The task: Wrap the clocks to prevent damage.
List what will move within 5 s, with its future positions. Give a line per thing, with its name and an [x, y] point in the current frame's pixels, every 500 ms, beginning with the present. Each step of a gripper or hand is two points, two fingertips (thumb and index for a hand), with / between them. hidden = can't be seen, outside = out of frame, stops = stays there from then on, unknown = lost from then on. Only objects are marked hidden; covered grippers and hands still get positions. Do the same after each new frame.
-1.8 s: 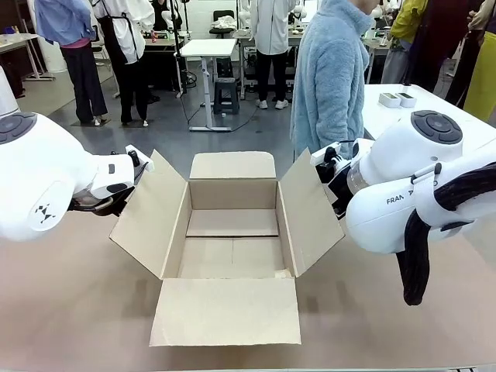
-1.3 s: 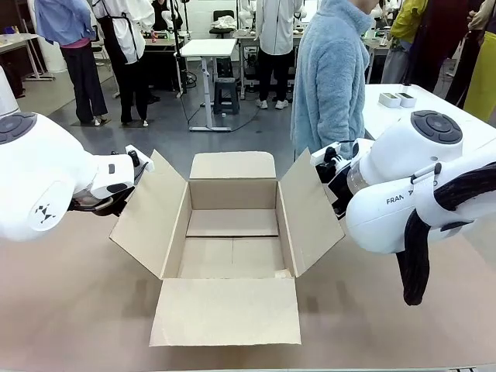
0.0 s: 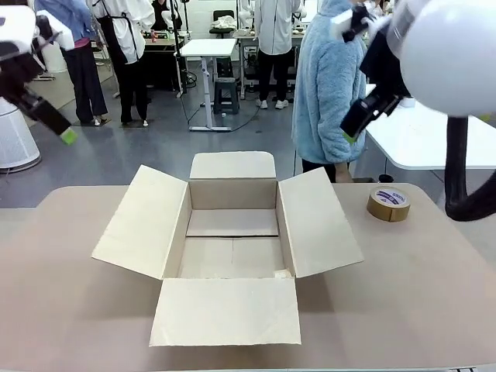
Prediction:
hand on the left: [353, 187]/[350, 197] [353, 187]/[350, 197] [349, 184]/[346, 194] [343, 178]/[340, 187] [344, 179]/[341, 188] [345, 180]/[342, 190] [346, 182]/[343, 191] [348, 183]/[345, 192] [351, 184]/[348, 193] [354, 185]/[351, 195] outside
hand on the right: outside outside outside [390, 92]/[398, 91] [400, 95]/[410, 93] [411, 97]/[422, 94] outside outside outside outside outside
robot's left gripper: [70, 138]/[40, 116] [74, 130]/[45, 108] [83, 125]/[63, 108] [72, 121]/[70, 105] [64, 121]/[64, 106] [72, 121]/[71, 119] [61, 127]/[61, 121] [62, 127]/[62, 127] [82, 126]/[82, 126] [126, 172]/[125, 172] [125, 201]/[125, 201]
robot's right gripper: [383, 112]/[348, 137] [379, 103]/[344, 129] [357, 100]/[334, 124] [370, 106]/[367, 124] [379, 110]/[375, 123] [372, 124]/[371, 127] [367, 136]/[366, 139] [366, 141]/[366, 142] [337, 136]/[336, 136] [304, 181]/[304, 181] [323, 197]/[323, 197]

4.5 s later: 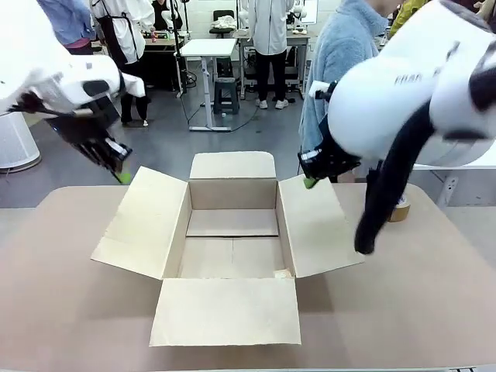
robot's left gripper: [126, 172]/[125, 172] [125, 201]/[125, 201] [126, 208]/[126, 208] [128, 214]/[128, 214] [131, 228]/[130, 228] [139, 237]/[139, 237] [138, 248]/[138, 248] stops
robot's right gripper: [304, 181]/[304, 181] [323, 197]/[323, 197] [329, 202]/[328, 202] [339, 216]/[338, 216] [340, 236]/[340, 236] [338, 238]/[338, 238] [337, 232]/[337, 232] stops

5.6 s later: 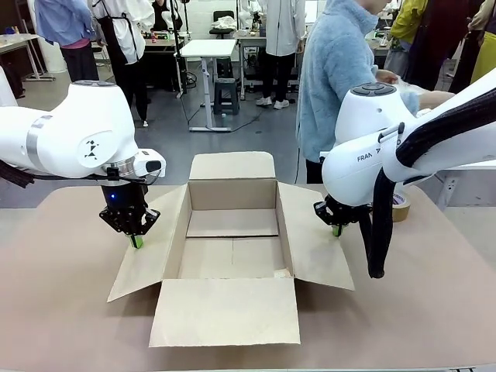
hand on the right: [392, 81]/[398, 78] [405, 89]/[412, 88] outside outside outside outside [423, 85]/[429, 84] [412, 84]/[417, 81] outside outside [413, 114]/[421, 116]

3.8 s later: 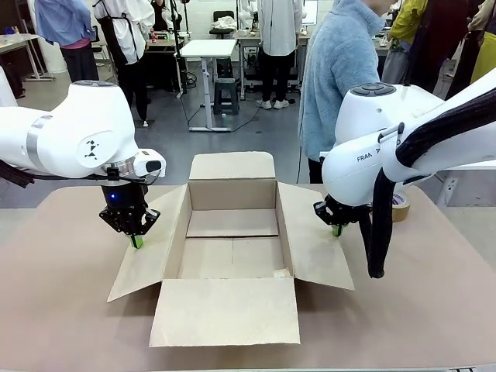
clear bubble wrap: [416, 109] [416, 109] [416, 109] [417, 109] [422, 109] [427, 109] [421, 106] [418, 106] stops
hand on the left: outside outside outside outside outside [442, 93]/[446, 96] [425, 102]/[429, 107] [425, 104]/[429, 109] [422, 108]/[426, 113] stops
hand on the right: outside outside outside [413, 114]/[421, 116] outside outside outside outside outside outside [401, 93]/[408, 94]

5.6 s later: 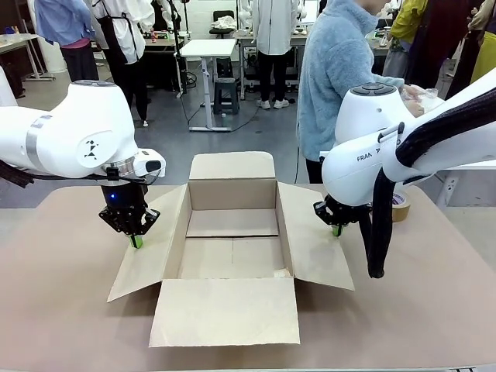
clear bubble wrap: [423, 105] [418, 109] [412, 111] [410, 112] [410, 112] [410, 112] [410, 112] [411, 112] [414, 109] hidden [308, 135]
hand on the left: [419, 107]/[425, 112] [422, 111]/[427, 115] [421, 111]/[427, 115] [418, 114]/[423, 117] outside outside outside outside [417, 109]/[423, 115] [373, 116]/[379, 125] [305, 124]/[301, 138]
hand on the right: [412, 98]/[424, 95] [418, 108]/[430, 109] [411, 107]/[419, 107] outside outside outside outside outside outside outside [315, 118]/[330, 132]

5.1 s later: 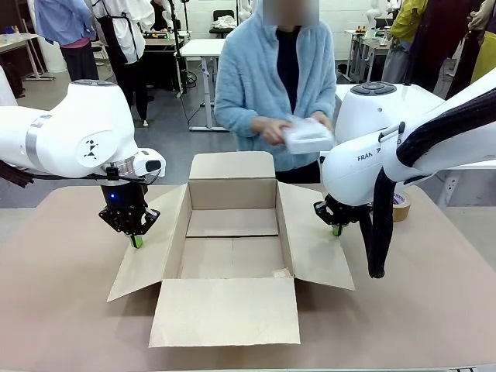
clear bubble wrap: [308, 135] [259, 131] [248, 113] [240, 120] [237, 169] [234, 217] [233, 235] stops
hand on the left: [292, 125]/[285, 141] [249, 118]/[238, 130] [232, 102]/[223, 115] [220, 112]/[211, 127] [219, 158]/[208, 173] [218, 204]/[204, 219] [196, 178]/[188, 187] [182, 165]/[179, 173] [182, 188]/[182, 198] [184, 188]/[184, 197] [186, 185]/[185, 195]
hand on the right: [315, 118]/[330, 132] [277, 120]/[284, 135] [273, 108]/[275, 121] [267, 116]/[271, 128] [258, 158]/[268, 172] [248, 200]/[265, 216] [283, 167]/[294, 177] outside outside outside outside
robot's left gripper: [138, 246]/[138, 246] [138, 246]/[138, 246] [138, 246]/[138, 246] [138, 246]/[138, 246] [138, 246]/[138, 246] [138, 246]/[138, 246] [138, 246]/[138, 246] [138, 246]/[138, 246] [132, 232]/[132, 232] [81, 183]/[80, 183] [79, 183]/[79, 183]
robot's right gripper: [337, 232]/[337, 232] [337, 232]/[337, 232] [337, 232]/[337, 232] [337, 232]/[337, 232] [337, 232]/[337, 232] [337, 232]/[337, 232] [337, 232]/[337, 232] [337, 232]/[337, 232] [344, 221]/[344, 221] [391, 181]/[391, 181] [393, 181]/[392, 181]

